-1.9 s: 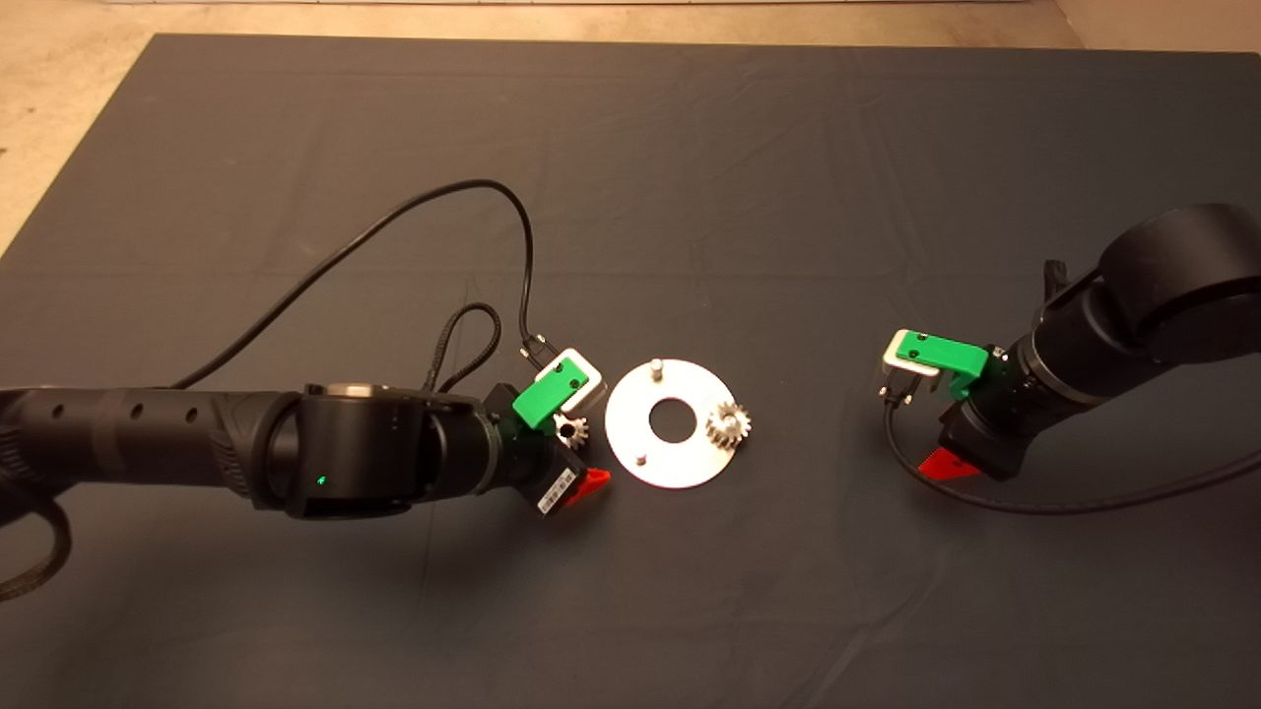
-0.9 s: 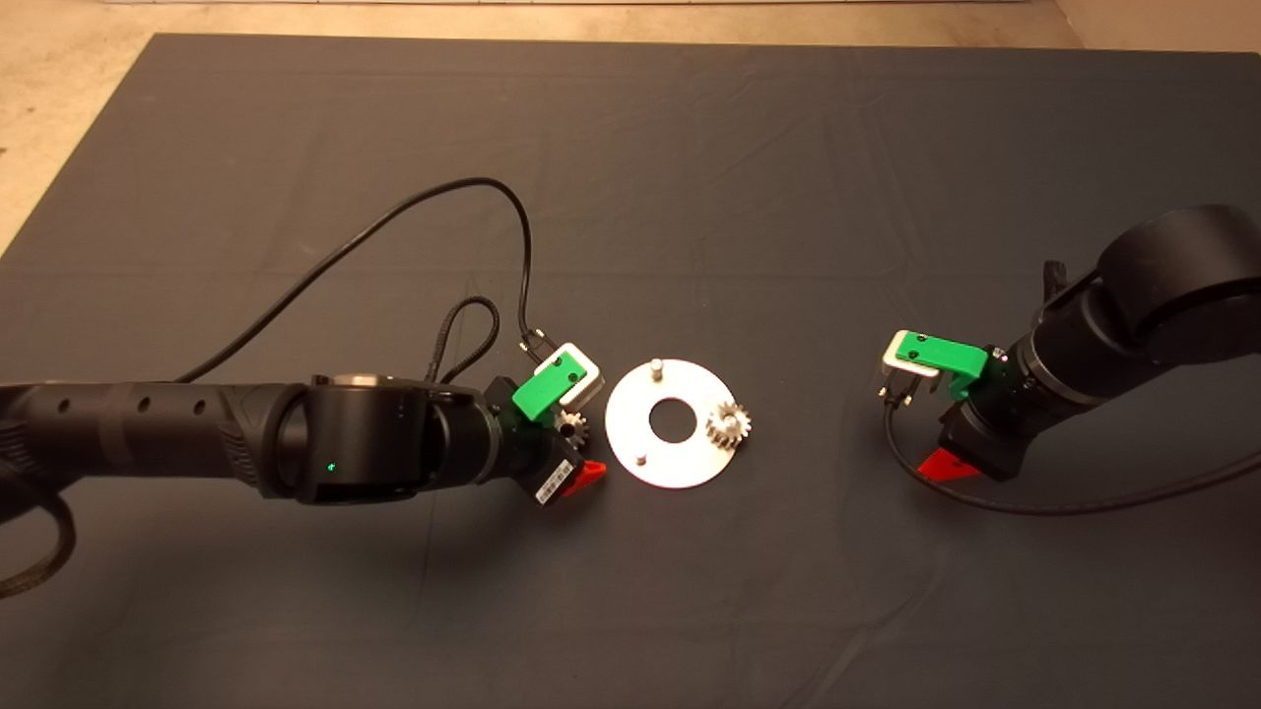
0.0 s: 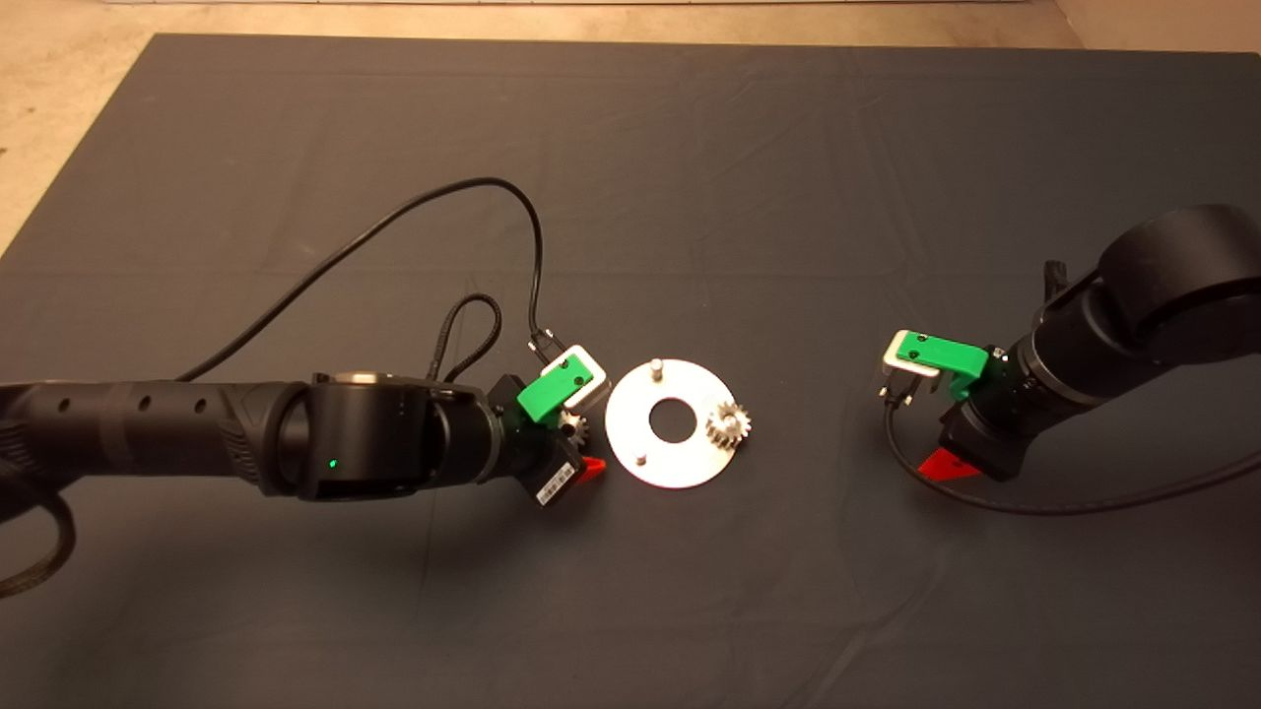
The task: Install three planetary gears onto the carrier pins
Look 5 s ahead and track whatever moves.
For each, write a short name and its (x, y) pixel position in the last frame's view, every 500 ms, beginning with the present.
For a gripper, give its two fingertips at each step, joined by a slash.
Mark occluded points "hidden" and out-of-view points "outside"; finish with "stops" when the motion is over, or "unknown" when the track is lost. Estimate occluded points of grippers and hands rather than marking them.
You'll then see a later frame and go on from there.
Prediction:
small silver gear: (569, 431) (569, 431) (571, 435) (572, 438) (574, 441) (575, 443) (577, 445) (577, 448) (580, 438) (600, 434) (623, 442)
robot's left gripper: (560, 419)/(594, 459) (560, 420)/(591, 459) (563, 430)/(591, 467) (558, 434)/(583, 466) (559, 439)/(579, 465) (562, 443)/(580, 466) (563, 448)/(578, 467) (560, 444)/(575, 463) (567, 437)/(580, 456) (590, 435)/(603, 455) (609, 442)/(622, 461)

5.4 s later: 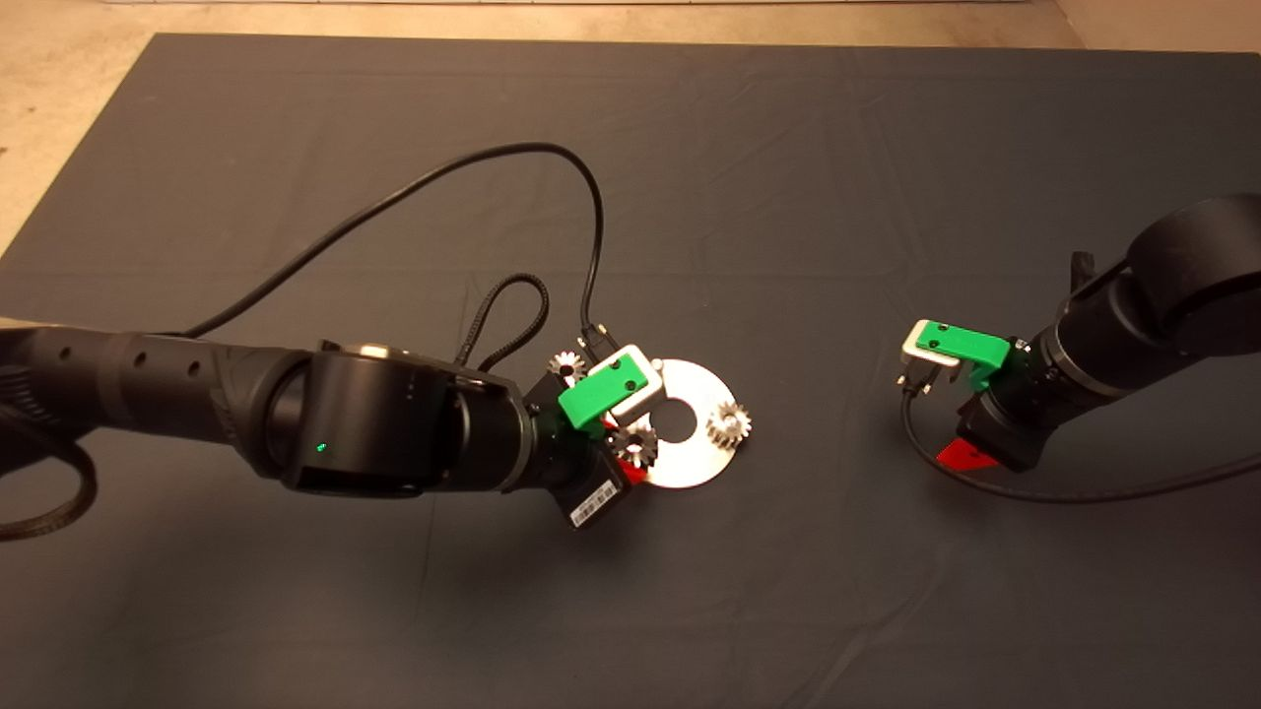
small silver gear: (636, 445) (645, 433) (654, 421) (653, 440) (649, 448) (646, 462) (644, 458) stops
robot's left gripper: (621, 444)/(634, 463) (633, 418)/(646, 436) (637, 424)/(650, 443) (637, 443)/(649, 462) (633, 441)/(646, 460) (630, 459)/(643, 478) (630, 454)/(642, 473) stops
robot's right gripper: (942, 464)/(964, 420) (943, 463)/(965, 419) (943, 457)/(966, 413) (944, 455)/(966, 411) (947, 438)/(971, 395) stops

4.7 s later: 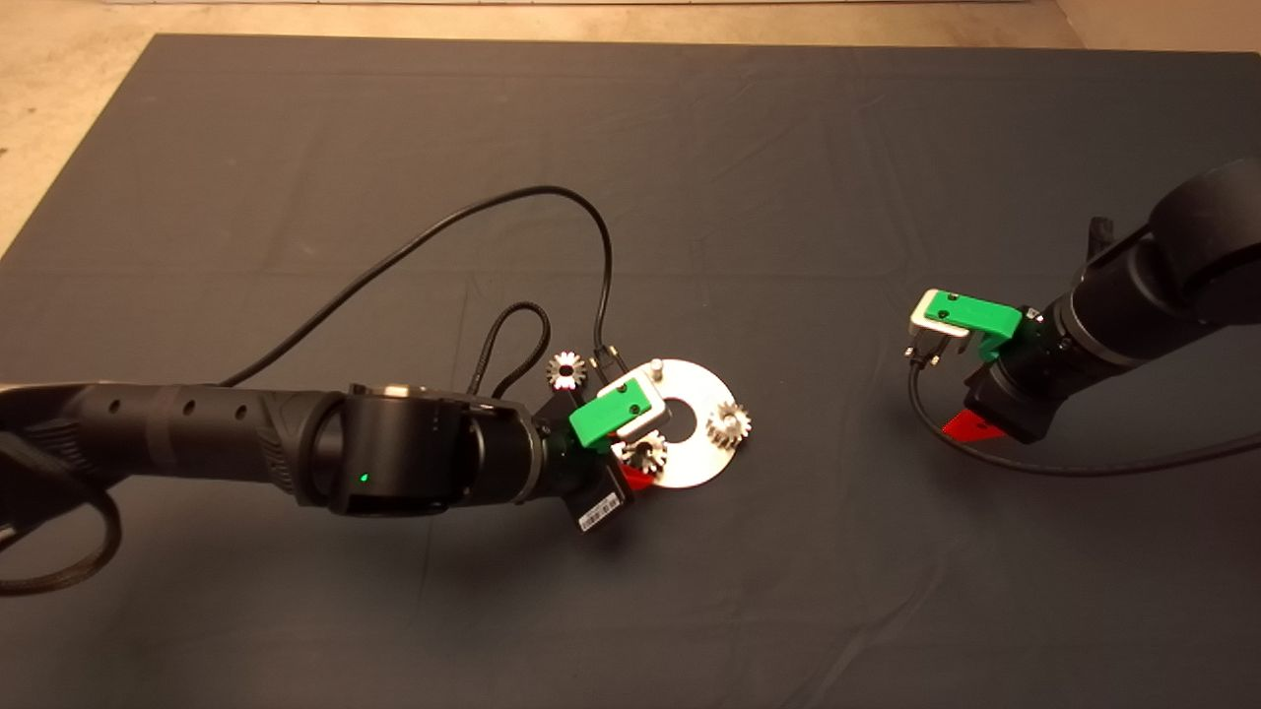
robot's left gripper: (629, 448)/(640, 467) (630, 445)/(640, 463) (609, 440)/(618, 457) (610, 441)/(619, 458) (611, 441)/(620, 458) (610, 439)/(622, 461) (609, 433)/(625, 462) (605, 423)/(624, 456) (597, 395)/(620, 435) (589, 376)/(610, 421) (577, 367)/(601, 418)

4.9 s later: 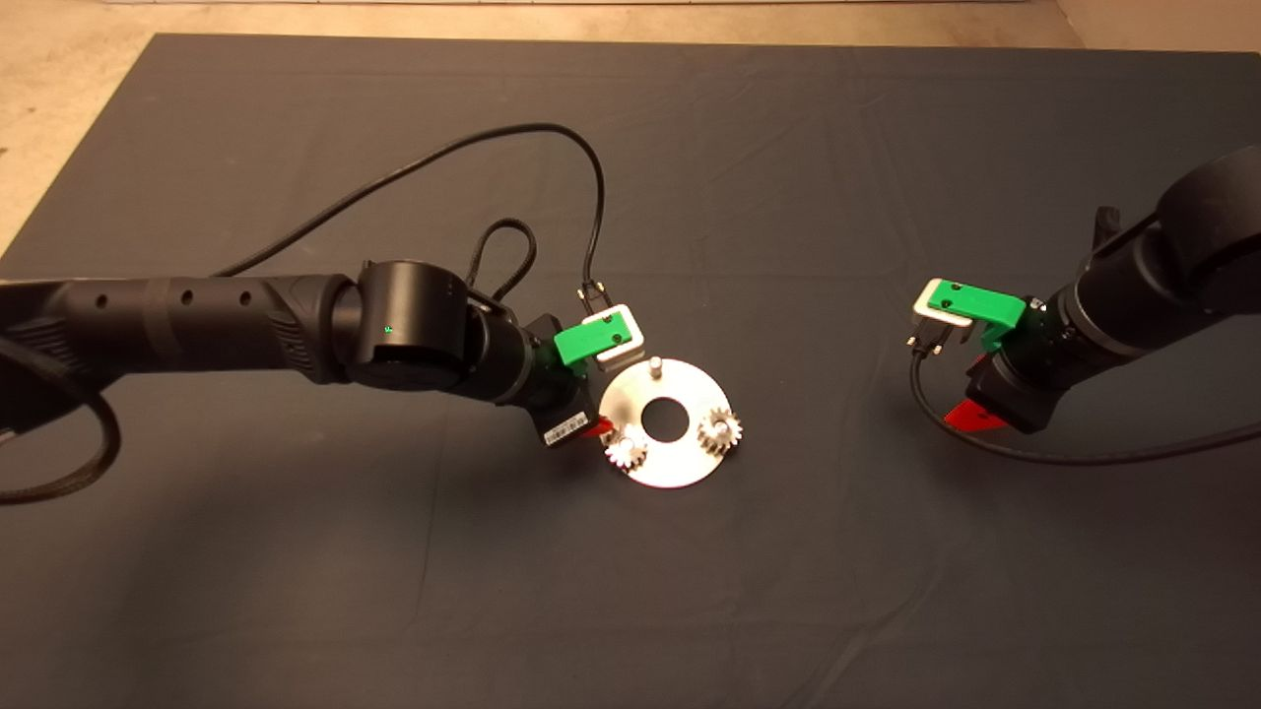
robot's left gripper: (579, 370)/(603, 419) (567, 358)/(587, 409) (562, 345)/(583, 395) (563, 339)/(585, 388) (565, 337)/(587, 386) (565, 334)/(587, 382) (569, 348)/(592, 396) stops

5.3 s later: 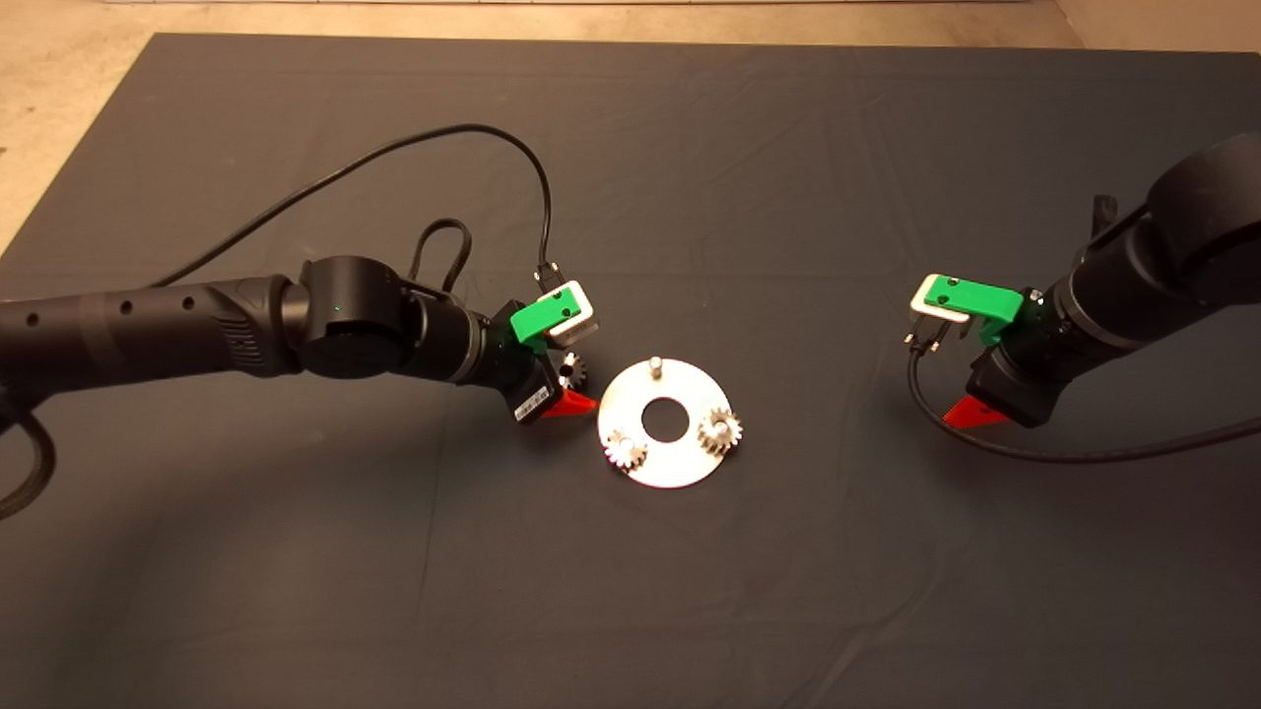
robot's left gripper: (562, 351)/(585, 397) (552, 348)/(575, 393) (549, 355)/(571, 400) (547, 355)/(569, 397) (553, 357)/(572, 395) (555, 364)/(574, 402) (556, 366)/(572, 399) (560, 371)/(574, 400) stops

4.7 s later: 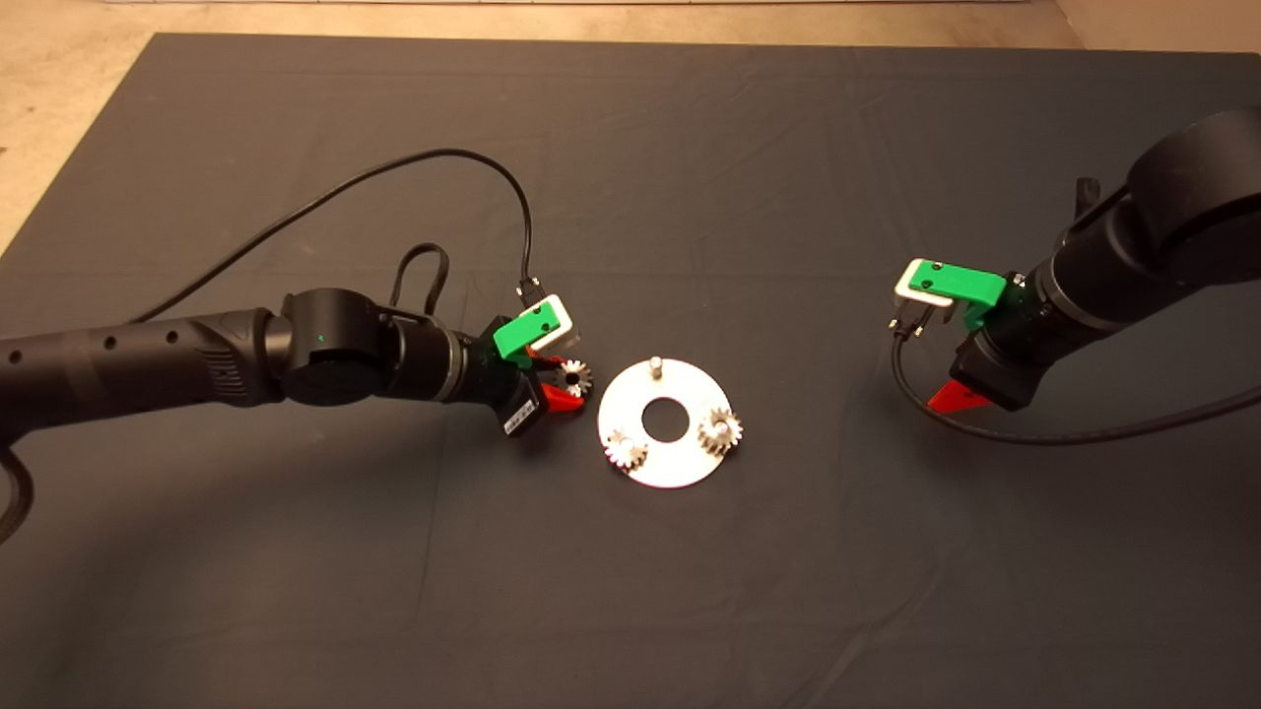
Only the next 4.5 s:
small silver gear: (573, 378) (573, 378) (552, 370) (537, 358) (544, 351) (565, 347) (599, 347) (632, 347) (650, 347) (663, 341)
robot's left gripper: (563, 376)/(573, 397) (563, 379)/(571, 396) (542, 374)/(549, 391) (528, 360)/(535, 377) (537, 349)/(545, 367) (559, 342)/(566, 360) (610, 353)/(618, 372) (621, 340)/(628, 359) (628, 338)/(636, 357) (654, 333)/(662, 351)
robot's right gripper: (938, 405)/(963, 359) (942, 404)/(967, 359) (961, 402)/(987, 358) (965, 402)/(991, 358) (967, 403)/(992, 358) (982, 401)/(1007, 357) (1028, 450)/(1049, 400) (1066, 504)/(1081, 447) stops

